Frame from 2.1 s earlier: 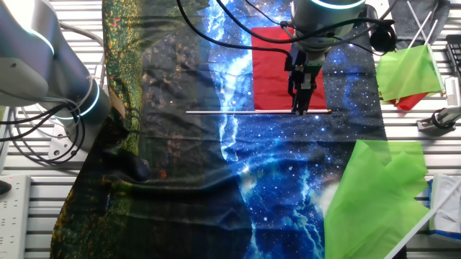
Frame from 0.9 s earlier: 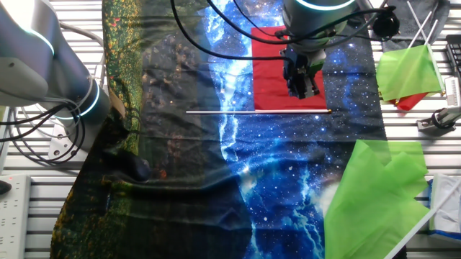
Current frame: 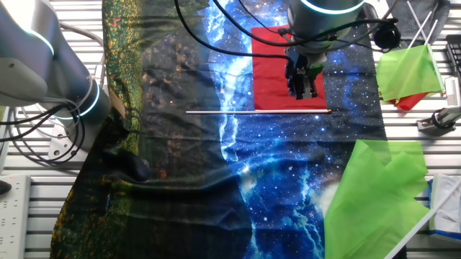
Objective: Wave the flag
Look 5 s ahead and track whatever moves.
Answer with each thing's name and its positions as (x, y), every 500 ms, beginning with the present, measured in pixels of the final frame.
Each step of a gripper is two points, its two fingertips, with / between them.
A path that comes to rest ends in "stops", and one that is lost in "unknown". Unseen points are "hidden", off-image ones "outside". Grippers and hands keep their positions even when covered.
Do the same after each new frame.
gripper: (292, 93)/(292, 93) (292, 93)/(292, 93) (292, 91)/(292, 91) (292, 91)/(292, 91) (292, 91)/(292, 91) (292, 91)/(292, 91) (292, 91)/(292, 91) (291, 91)/(291, 91) (292, 90)/(292, 90) (279, 89)/(280, 95) (266, 94)/(265, 101)

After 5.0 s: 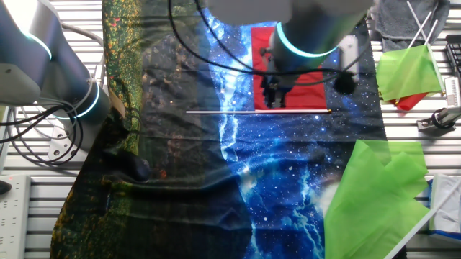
gripper: (266, 94)/(265, 101) (258, 101)/(257, 108) (257, 102)/(256, 109) (256, 105)/(256, 106) (257, 103)/(256, 108) (254, 101)/(253, 108) (243, 101)/(242, 108) (236, 107)/(236, 114) stops

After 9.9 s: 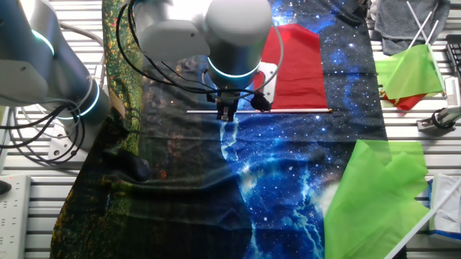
red flag on white stick: (286, 71) (291, 78) (292, 79) (292, 79) (292, 80) (291, 80) (289, 80) (289, 82) (289, 84) (289, 86) (288, 88)
gripper: (227, 110)/(226, 116) (226, 112)/(226, 114) (227, 113)/(227, 113) (227, 110)/(226, 111) (227, 110)/(227, 111) (227, 105)/(227, 105) (225, 94)/(225, 95) (226, 97)/(226, 97) stops

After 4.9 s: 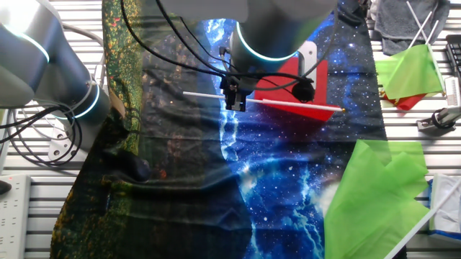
gripper: (228, 98)/(228, 99) (226, 97)/(226, 98) (226, 97)/(226, 98) (228, 98)/(228, 98) (228, 97)/(228, 98) (228, 91)/(228, 92) (223, 67)/(223, 68) (224, 59)/(224, 60) stops

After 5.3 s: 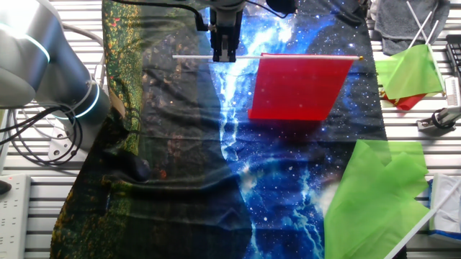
red flag on white stick: (294, 85) (297, 83) (299, 62) (301, 41) (302, 32) (302, 43) (303, 52) (298, 48) (279, 32) (252, 24) (236, 21)
gripper: (223, 56)/(223, 57) (224, 55)/(224, 56) (222, 31)/(222, 32) outside outside outside (219, 5)/(219, 6) (218, 11)/(219, 12) (219, 14)/(220, 14) stops

